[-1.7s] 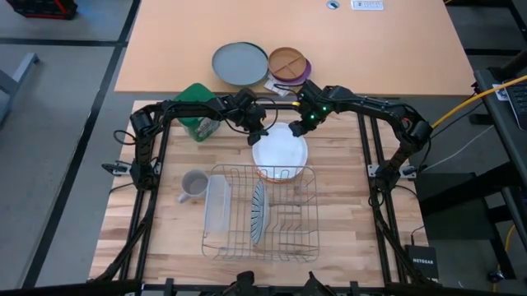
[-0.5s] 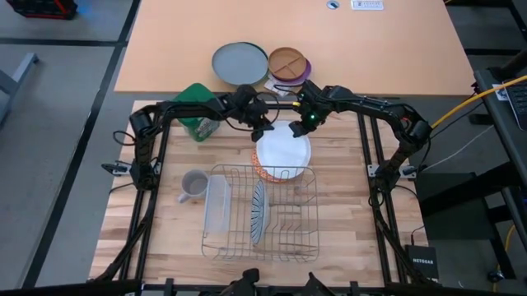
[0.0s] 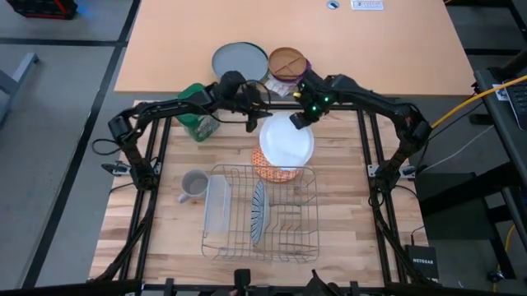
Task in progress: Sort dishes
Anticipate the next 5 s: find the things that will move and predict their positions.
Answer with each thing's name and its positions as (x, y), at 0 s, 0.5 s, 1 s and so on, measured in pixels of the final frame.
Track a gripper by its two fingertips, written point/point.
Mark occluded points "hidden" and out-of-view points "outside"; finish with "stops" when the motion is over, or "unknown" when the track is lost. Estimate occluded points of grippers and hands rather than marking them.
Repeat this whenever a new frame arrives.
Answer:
white plate: (287, 141) (291, 131) (288, 152) (285, 170) (291, 171) (303, 174) (317, 189) (314, 197) (311, 201) (306, 201) (304, 203)
robot's left gripper: (272, 110)/(272, 115) (256, 91)/(257, 95) (250, 98)/(250, 103) (250, 100)/(250, 104) (247, 104)/(247, 109) (247, 104)/(247, 109) (247, 105)/(247, 109) (252, 113)/(251, 117) stops
robot's right gripper: (297, 127)/(299, 126) (316, 110)/(318, 109) (304, 135)/(306, 134) (303, 164)/(305, 164) (308, 154)/(310, 154) (322, 163)/(324, 163) (333, 178)/(336, 178) (327, 184)/(330, 184) (324, 187)/(327, 186) (313, 188)/(319, 188) (305, 195)/(311, 195)

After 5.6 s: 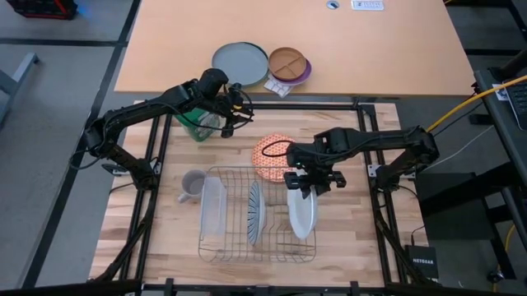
robot's left gripper: (253, 116)/(252, 121) (253, 117)/(252, 121) (254, 124)/(253, 128) (250, 131)/(249, 135) (230, 122)/(230, 126) (214, 138)/(214, 142) (209, 152)/(209, 156) (205, 162)/(205, 165) stops

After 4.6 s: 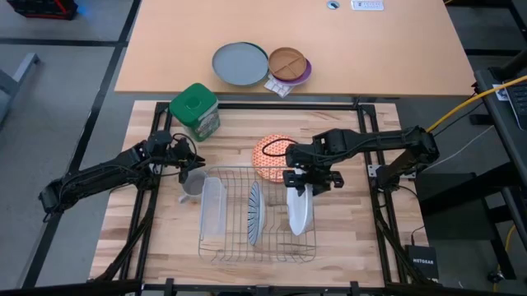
white plate: (300, 201) (296, 203) (300, 208) (301, 211) (297, 214) stops
robot's right gripper: (299, 196)/(310, 196) (297, 205)/(319, 204) (303, 219)/(324, 214) (303, 228)/(324, 221) (311, 239)/(330, 229) (316, 246)/(335, 235) (310, 204)/(327, 198) (310, 145)/(330, 136) (292, 124)/(307, 112) (295, 118)/(308, 112) (291, 135)/(302, 129)

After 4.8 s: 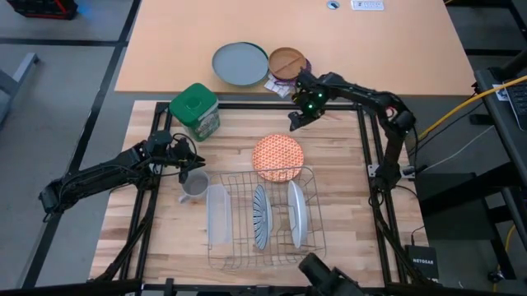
robot's left gripper: (205, 162)/(205, 165) (205, 162)/(205, 165) (205, 162)/(205, 165) (205, 165)/(205, 169) (205, 165)/(205, 169) (206, 164)/(206, 166) (209, 155)/(209, 158) stops
robot's right gripper: (291, 130)/(303, 125) (291, 136)/(302, 130) (291, 143)/(302, 138) (290, 151)/(299, 140) (288, 156)/(295, 144) (293, 149)/(301, 136) (292, 147)/(301, 137) (291, 155)/(301, 146) (292, 155)/(301, 146) (290, 155)/(298, 148) (292, 153)/(296, 149)

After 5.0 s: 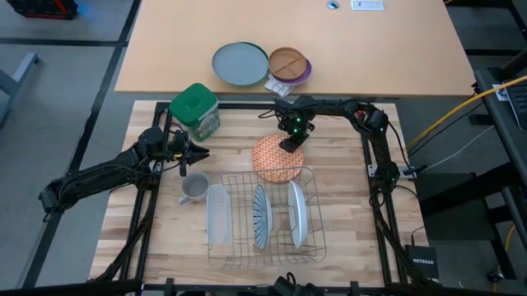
orange patterned plate: (277, 159) (271, 160) (265, 162) (259, 164) (256, 164) (254, 164) (252, 164) stops
robot's left gripper: (210, 152)/(210, 155) (210, 152)/(210, 155) (210, 150)/(210, 153) (211, 141)/(211, 143) (226, 136)/(228, 138) (232, 141)/(234, 144) (230, 143)/(234, 147) (228, 151)/(232, 155) (234, 153)/(238, 156) stops
robot's right gripper: (292, 153)/(296, 149) (285, 151)/(286, 150) (277, 151)/(278, 150) (273, 149)/(274, 148) (269, 146)/(269, 146) (265, 145)/(265, 145) stops

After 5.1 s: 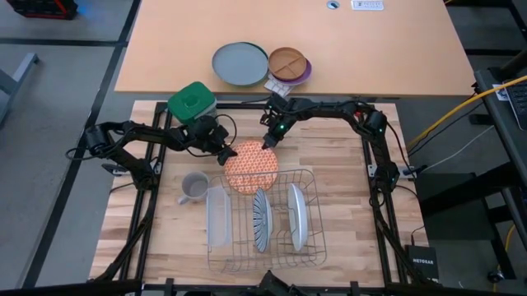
orange patterned plate: (251, 167) (254, 166) (260, 157) (265, 146) (268, 131) (267, 125) (264, 136) (262, 162) (263, 185) (270, 199) (272, 209)
robot's left gripper: (237, 155)/(237, 156) (240, 153)/(240, 153) (245, 145)/(245, 146) (253, 131)/(253, 131) (254, 119)/(254, 119) (255, 108)/(255, 108) (248, 116)/(248, 116) (249, 137)/(249, 137) (248, 164)/(248, 164) (262, 179)/(262, 179) (268, 191)/(268, 191)
robot's right gripper: (263, 148)/(263, 148) (255, 141)/(257, 139) (248, 123)/(249, 120) (254, 107)/(255, 103) (270, 88)/(272, 84) (288, 89)/(291, 84) (307, 90)/(311, 84) (316, 109)/(320, 105) (311, 119)/(313, 117) stops

